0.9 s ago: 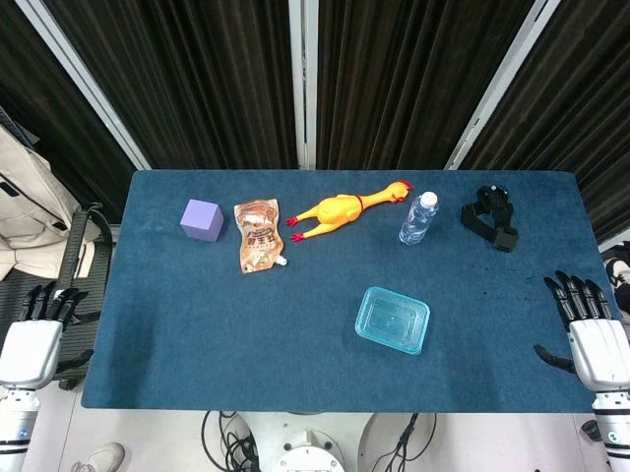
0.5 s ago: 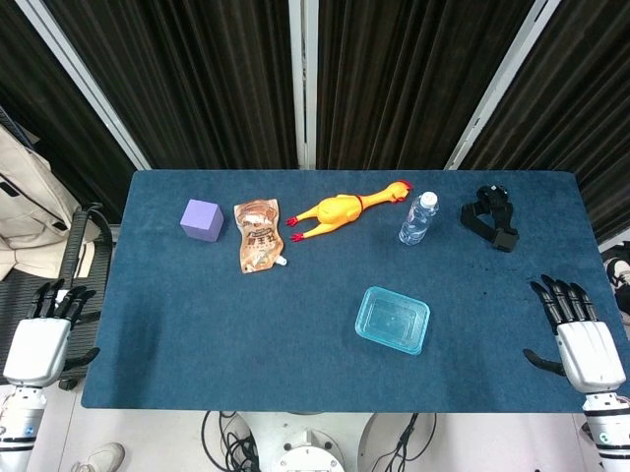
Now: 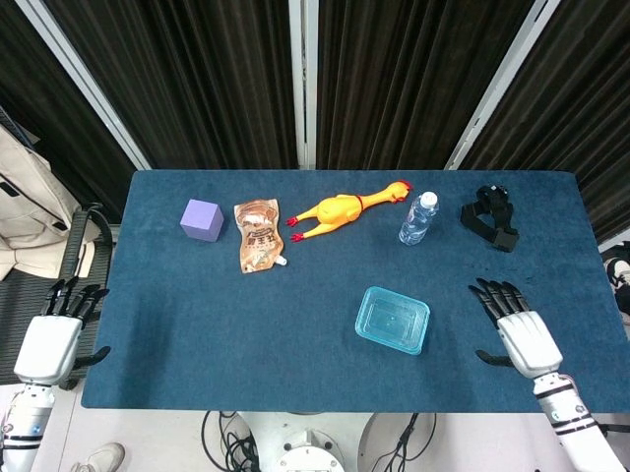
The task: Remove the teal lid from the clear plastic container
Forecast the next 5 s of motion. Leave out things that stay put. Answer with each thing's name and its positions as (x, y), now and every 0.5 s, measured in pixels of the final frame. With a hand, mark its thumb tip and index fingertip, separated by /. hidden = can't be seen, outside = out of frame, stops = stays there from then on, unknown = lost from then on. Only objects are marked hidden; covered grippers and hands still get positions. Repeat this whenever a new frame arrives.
teal plastic lid: (393, 320) (384, 317) (340, 300) (323, 293) (323, 293) (323, 293) (323, 293) (332, 299) (345, 311) stops
clear plastic container: (392, 321) (384, 318) (340, 301) (323, 294) (323, 294) (323, 294) (323, 294) (332, 300) (345, 312) stops
left robot hand: (109, 348)/(108, 290) (118, 344)/(119, 287) (163, 331)/(177, 277) (227, 321)/(259, 267) (279, 317)/(322, 264) (290, 314)/(332, 262) (296, 316)/(332, 265) (306, 321)/(337, 269) (319, 334)/(349, 281) stops
right robot hand: (476, 352)/(469, 286) (415, 331)/(393, 271) (377, 310)/(351, 255) (406, 303)/(391, 244) (447, 316)/(444, 251) (449, 320)/(449, 255) (438, 324)/(435, 261) (401, 337)/(393, 278) (367, 345)/(357, 292) (362, 348)/(352, 296) (363, 348)/(352, 295)

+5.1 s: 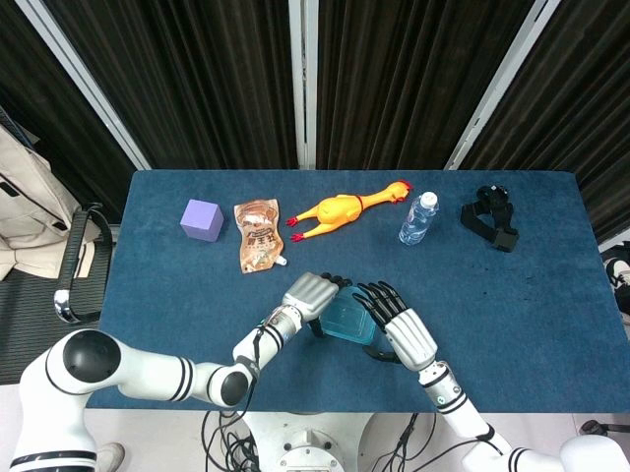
teal plastic lid: (346, 314) (346, 313) (346, 310) (345, 309) (351, 319) (348, 317) (349, 315) (363, 303) (405, 282) (417, 289) (421, 295)
left robot hand: (322, 336)/(352, 283) (322, 336)/(350, 282) (321, 335)/(350, 281) (319, 334)/(347, 279) (325, 345)/(356, 292) (322, 345)/(358, 288) (319, 339)/(352, 281) (298, 319)/(329, 258) (250, 292)/(264, 229) (188, 298)/(186, 232) (140, 308)/(124, 239)
right robot hand: (363, 347)/(352, 294) (362, 346)/(353, 291) (363, 342)/(357, 287) (361, 339)/(352, 297) (360, 327)/(352, 302) (362, 327)/(363, 313) (365, 325)/(368, 314) (381, 318)/(384, 308) (420, 303)/(420, 287) (434, 312)/(426, 264) (450, 327)/(441, 266)

